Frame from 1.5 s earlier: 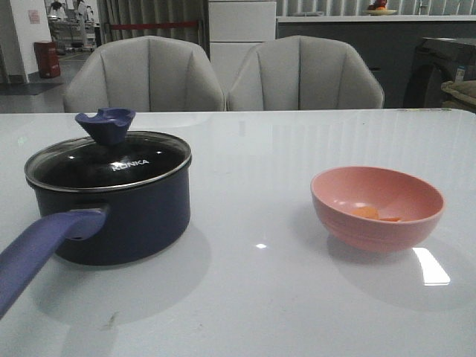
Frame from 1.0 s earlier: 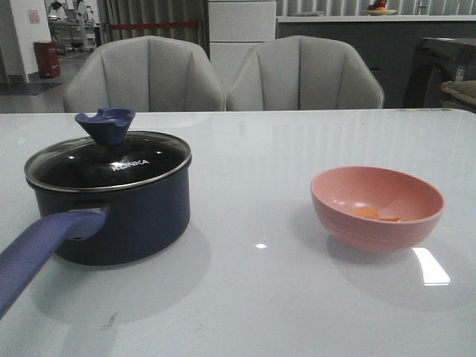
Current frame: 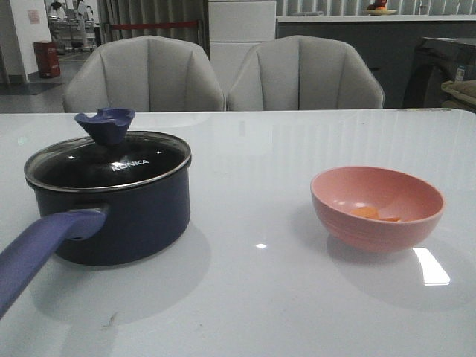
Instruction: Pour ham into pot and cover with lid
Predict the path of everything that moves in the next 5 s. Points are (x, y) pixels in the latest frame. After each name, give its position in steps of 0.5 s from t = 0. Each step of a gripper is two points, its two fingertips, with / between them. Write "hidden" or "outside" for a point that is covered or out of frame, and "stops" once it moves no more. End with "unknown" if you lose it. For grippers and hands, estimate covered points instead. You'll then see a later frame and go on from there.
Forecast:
left gripper: outside outside outside outside outside outside (7, 48)/(26, 52) (45, 85)/(119, 87) (67, 113)/(140, 117) (70, 138)/(142, 142) (74, 138)/(141, 143)

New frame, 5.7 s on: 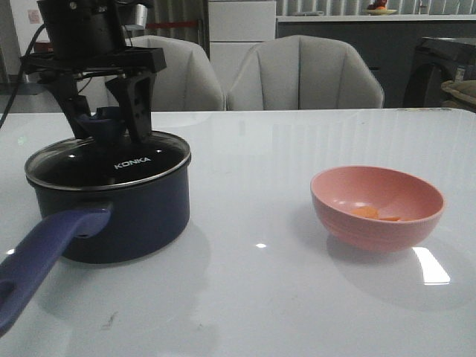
glass lid with blue knob: (109, 154) (111, 143) (112, 133) (114, 125) (101, 107) (51, 115) hidden hidden hidden hidden hidden
left gripper: (85, 136)/(141, 139) (89, 127)/(145, 130) (94, 118)/(150, 121) (94, 108)/(149, 111) (81, 89)/(138, 94) (32, 96)/(89, 101) outside outside outside outside outside

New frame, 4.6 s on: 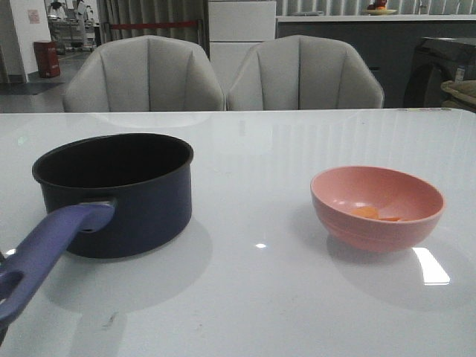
pink bowl: (377, 208) (377, 208) (377, 208) (377, 208) (377, 208) (377, 208) (377, 208) (377, 208) (378, 208) (378, 208) (369, 191)
orange ham slices: (373, 219) (373, 219) (373, 219) (373, 219) (373, 219) (373, 219) (373, 219) (373, 219) (374, 219) (374, 219) (367, 203)
right gripper: outside outside outside outside outside outside outside outside outside (396, 200)/(440, 196) (400, 186)/(427, 183)

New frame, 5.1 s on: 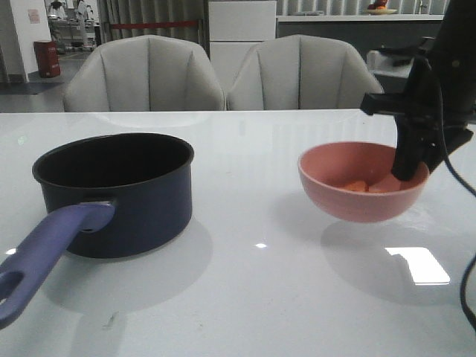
pink bowl: (363, 181) (281, 95) (160, 48) (119, 64) (107, 70) (96, 76) (86, 74) (85, 64) (154, 28) (238, 45) (318, 85)
orange ham slices: (363, 193) (281, 112) (164, 80) (127, 102) (121, 117) (116, 131) (103, 135) hidden hidden hidden hidden
right gripper: (402, 178)/(420, 176) (320, 87)/(340, 86) (207, 42)/(224, 47) (130, 37)/(162, 54) (127, 67)/(152, 81) (125, 97)/(143, 109) (119, 106)/(137, 117) (117, 102)/(136, 113) (160, 40)/(179, 48) (243, 46)/(264, 53) (336, 85)/(358, 90)

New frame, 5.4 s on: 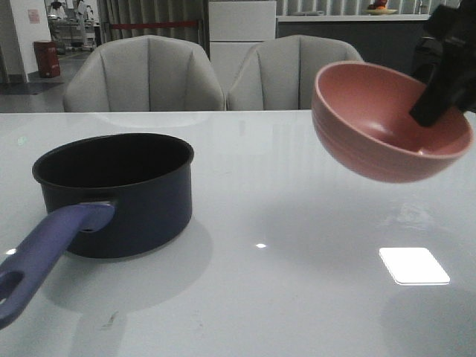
pink bowl: (390, 121) (407, 203) (401, 231) stops
right gripper: (419, 120)/(443, 123) (441, 182)/(471, 183) (435, 193)/(473, 188) outside outside outside outside outside outside outside outside

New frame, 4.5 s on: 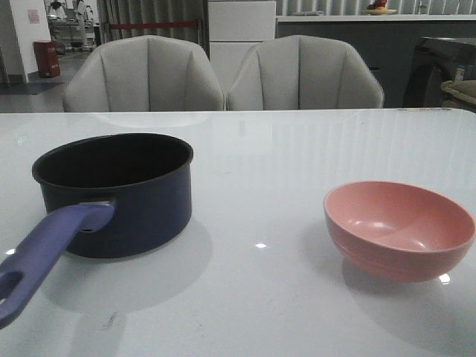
glass lid with blue knob: hidden hidden hidden hidden hidden hidden hidden hidden (13, 113) (49, 119) (96, 137)
left gripper: outside outside outside outside outside outside outside outside (0, 96)/(36, 98) (26, 102)/(72, 104) (66, 122)/(121, 126)

